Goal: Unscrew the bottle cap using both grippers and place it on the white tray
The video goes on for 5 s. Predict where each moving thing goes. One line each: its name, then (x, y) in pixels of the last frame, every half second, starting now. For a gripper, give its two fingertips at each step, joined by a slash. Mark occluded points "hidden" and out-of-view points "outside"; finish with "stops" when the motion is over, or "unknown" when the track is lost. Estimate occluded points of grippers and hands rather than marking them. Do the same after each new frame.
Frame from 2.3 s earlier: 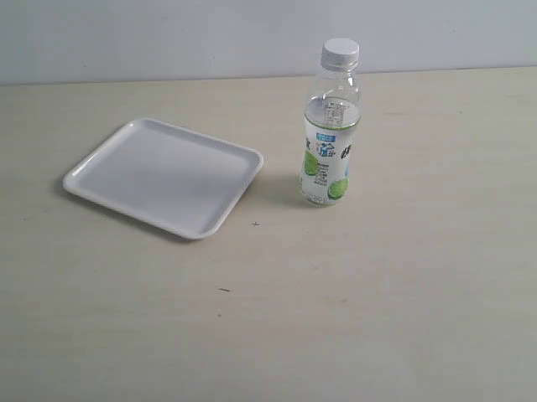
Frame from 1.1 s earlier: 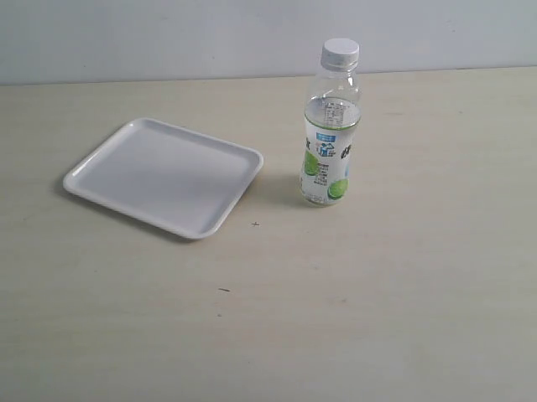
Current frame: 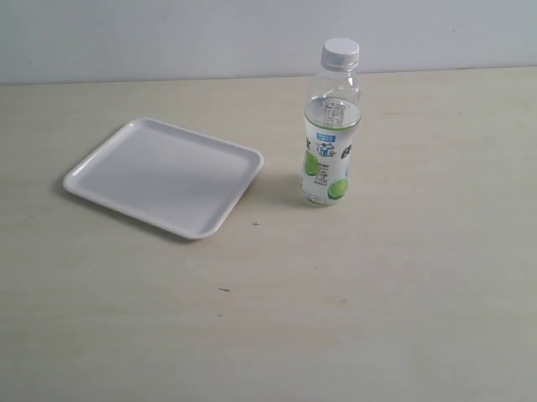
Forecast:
robot's right gripper: outside outside outside (519, 29)/(520, 29) (393, 192)/(396, 190) (331, 192)/(374, 160) (313, 173)/(356, 140) (306, 165)/(349, 133) (298, 156)/(339, 126) (296, 163)/(336, 134) (302, 156)/(329, 140)

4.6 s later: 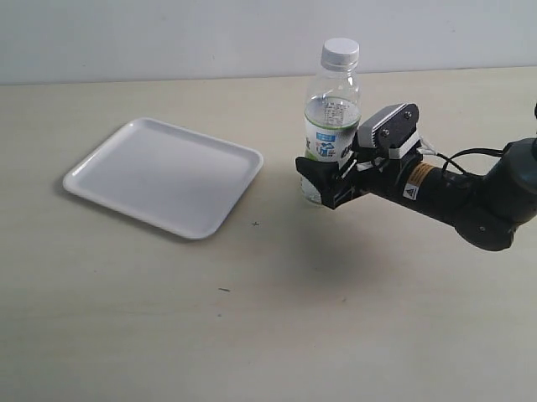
clear plastic bottle with lime label: (331, 129) (335, 126) (327, 128) (320, 132) stops
white bottle cap: (340, 53) (345, 50) (329, 56) (317, 62) (315, 64) (313, 66) (310, 69) stops
robot's left gripper: outside outside outside outside outside outside (231, 40)/(231, 41) (242, 66)/(242, 67) (292, 18)/(293, 85) stops
robot's right gripper: (298, 162)/(334, 136) (301, 158)/(328, 140) (300, 163)/(325, 141) (296, 172)/(319, 145) stops

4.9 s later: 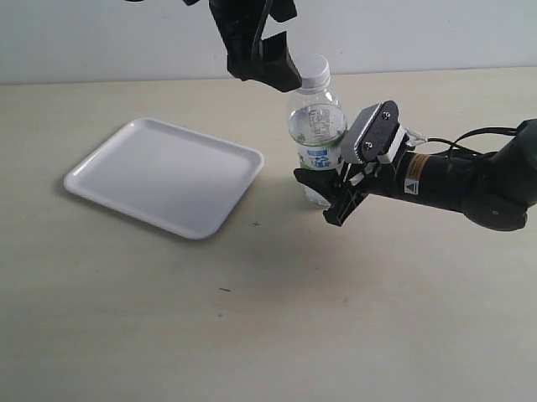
robot's left gripper: (290, 17)/(294, 85) (293, 31)/(296, 97) (299, 64)/(301, 107) (301, 67)/(302, 101) (302, 68)/(307, 100) (297, 73)/(317, 95) (298, 72)/(320, 95) (301, 59)/(324, 89) (309, 48)/(313, 91) (310, 52)/(307, 98) (307, 56)/(303, 101)

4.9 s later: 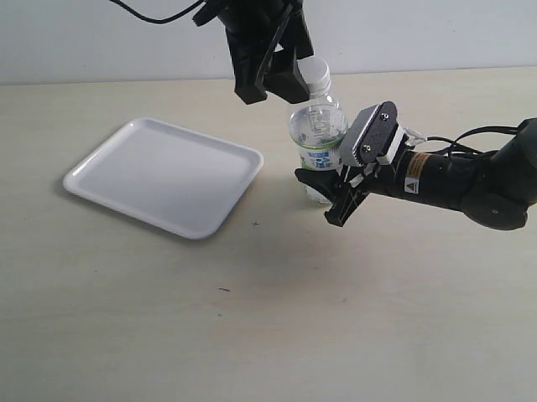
robot's left gripper: (307, 54)/(303, 99) (311, 57)/(305, 103) (317, 63)/(310, 108) (317, 62)/(312, 100) (319, 65)/(327, 97) (311, 66)/(338, 85) (308, 67)/(339, 87) (309, 66)/(338, 90) (316, 47)/(331, 93) (311, 37)/(320, 99) (318, 44)/(303, 110)

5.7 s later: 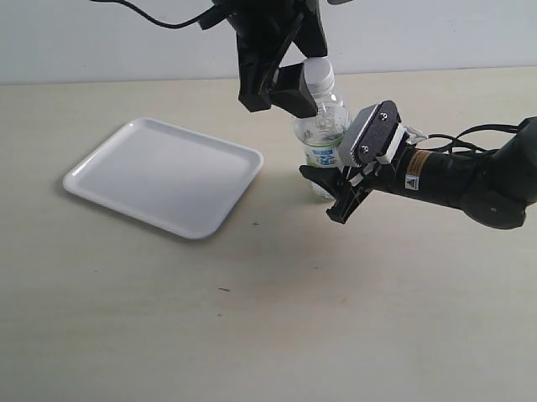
robot's left gripper: (321, 54)/(310, 113) (323, 45)/(317, 102) (325, 49)/(321, 105) (326, 54)/(323, 108) (326, 63)/(324, 100) (322, 65)/(328, 98) (310, 70)/(336, 89) (309, 72)/(336, 88) (309, 70)/(338, 88) (313, 50)/(341, 71) (312, 21)/(346, 54)

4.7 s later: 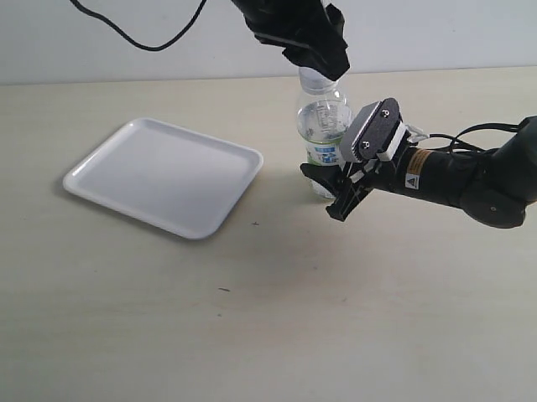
robot's left gripper: (314, 45)/(344, 71) (311, 3)/(343, 41) (278, 25)/(289, 76) (281, 20)/(293, 71) (299, 44)/(288, 99) (326, 22)/(314, 81) (328, 34)/(315, 92) (332, 48)/(321, 103) (330, 51)/(322, 105) (330, 58)/(323, 111) (326, 57)/(321, 110)

